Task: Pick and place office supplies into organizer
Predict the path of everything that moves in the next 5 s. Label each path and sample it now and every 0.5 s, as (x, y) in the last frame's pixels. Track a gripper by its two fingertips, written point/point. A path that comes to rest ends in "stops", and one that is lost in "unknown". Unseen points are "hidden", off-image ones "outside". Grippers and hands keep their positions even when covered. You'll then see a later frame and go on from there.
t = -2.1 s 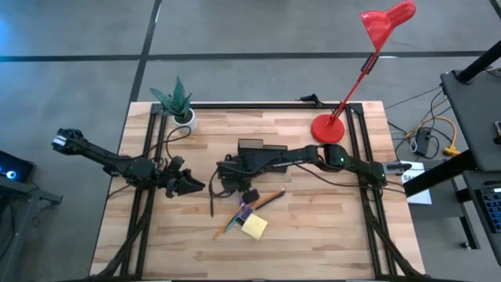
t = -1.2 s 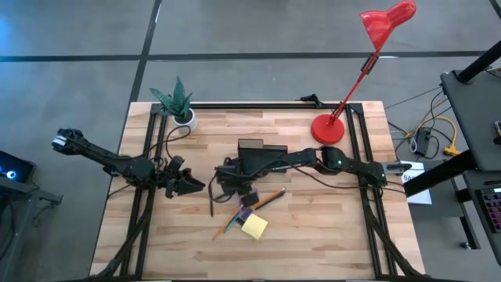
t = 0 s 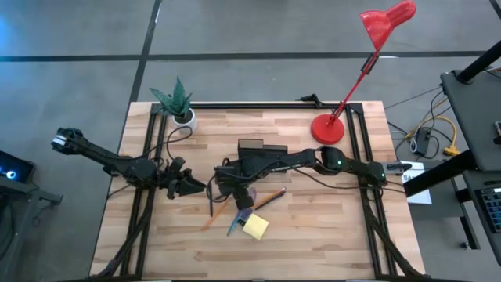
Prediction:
robot's right gripper: (234, 194)/(233, 188) (236, 192)/(235, 187) (240, 191)/(239, 188) (240, 185)/(239, 184) (242, 178)/(242, 178) (240, 185)/(240, 185) (243, 185)/(240, 178) (245, 182)/(243, 177) (246, 183)/(245, 182) stops

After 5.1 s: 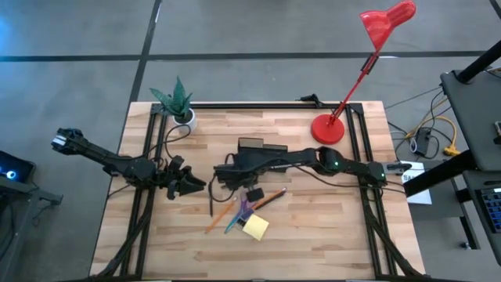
robot's left gripper: (205, 184)/(203, 187) (206, 185)/(205, 189) (212, 189)/(212, 194) (218, 180)/(221, 186) (224, 183)/(226, 187) (225, 183)/(226, 185) (224, 187)/(224, 187) (221, 188)/(221, 189) (219, 188)/(219, 189) (220, 187)/(220, 188) (223, 185)/(224, 186)
robot's right gripper: (248, 179)/(248, 179) (239, 183)/(237, 180) (241, 183)/(238, 176) (244, 182)/(242, 176) stops

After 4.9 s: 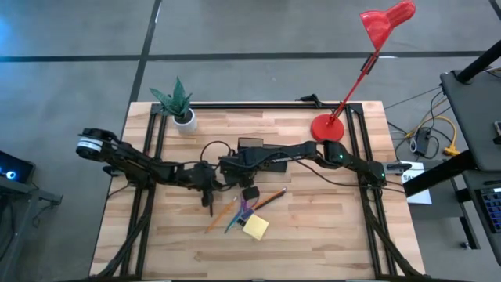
robot's left gripper: (222, 186)/(222, 187) (223, 180)/(224, 184) (220, 174)/(221, 180) (218, 173)/(219, 179) (220, 171)/(221, 177) (222, 172)/(224, 178) (223, 171)/(223, 176) (223, 177)/(223, 183) (216, 191)/(216, 197) (207, 202)/(206, 208) (208, 188)/(212, 191)
robot's right gripper: (242, 181)/(242, 180) (244, 174)/(243, 173) (261, 144)/(261, 143) (266, 127)/(265, 126) (273, 134)/(272, 133) (271, 138)/(269, 135) (269, 153)/(266, 146) (257, 208)/(256, 200) (243, 212)/(242, 204) (240, 217)/(236, 209) (239, 194)/(237, 186)

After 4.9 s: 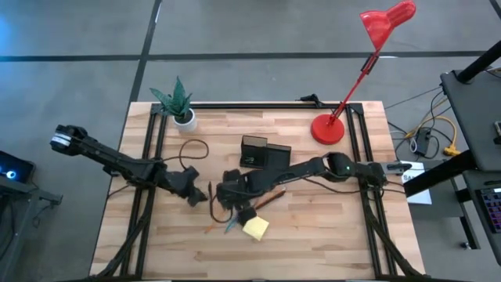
black pen: (211, 199) (211, 199) (211, 199) (210, 199) (207, 196) (206, 194) (213, 186) (232, 162) (249, 144) (255, 140) (256, 142)
robot's left gripper: (205, 194)/(209, 198) (210, 184)/(214, 186) (208, 188)/(217, 191) (207, 187)/(213, 190) (212, 187)/(213, 188) (213, 186)/(214, 186) (218, 179)/(219, 180) (241, 154)/(241, 155) (254, 131)/(255, 131) (264, 128)/(264, 129) (260, 135)/(260, 135)
robot's right gripper: (234, 201)/(232, 194) (254, 184)/(253, 176) (270, 183)/(270, 175) (269, 185)/(270, 177) (258, 185)/(259, 177) (255, 180)/(257, 173) (258, 165)/(261, 158) (276, 157)/(280, 151) (289, 158)/(293, 154) (285, 153)/(290, 149) (283, 145)/(287, 142)

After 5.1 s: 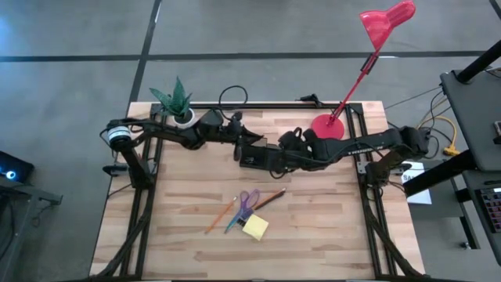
robot's left gripper: (259, 136)/(259, 137) (257, 132)/(258, 138) (244, 161)/(245, 167) (242, 188)/(242, 193) (242, 190)/(243, 195) (242, 187)/(243, 193) stops
robot's right gripper: (281, 146)/(285, 143) (273, 159)/(277, 155) (286, 193)/(286, 186) (282, 202)/(280, 195) (279, 205)/(278, 198) (278, 200)/(277, 194) (282, 202)/(280, 197) (282, 200)/(282, 198) (283, 199)/(282, 199) (279, 197)/(278, 196) (278, 201)/(275, 195)

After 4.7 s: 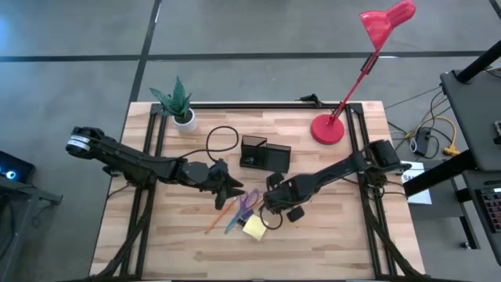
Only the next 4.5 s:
black pen: (272, 198) hidden hidden (272, 198) (271, 198) (270, 197) hidden hidden (267, 135) (262, 126)
robot's left gripper: (243, 185)/(243, 190) (242, 185)/(243, 190) (242, 184)/(244, 189) (242, 183)/(243, 189) (242, 184)/(243, 189) (242, 184)/(244, 189) (242, 185)/(243, 191) (222, 189)/(224, 194) (218, 181)/(220, 186) (218, 181)/(220, 185)
robot's right gripper: (279, 200)/(277, 196) (275, 203)/(272, 199) (274, 201)/(271, 197) (277, 196)/(275, 193) (278, 193)/(277, 192) (278, 193)/(278, 193) (276, 188)/(275, 187) (270, 152)/(270, 151) (270, 134)/(270, 134) (266, 127)/(266, 127)

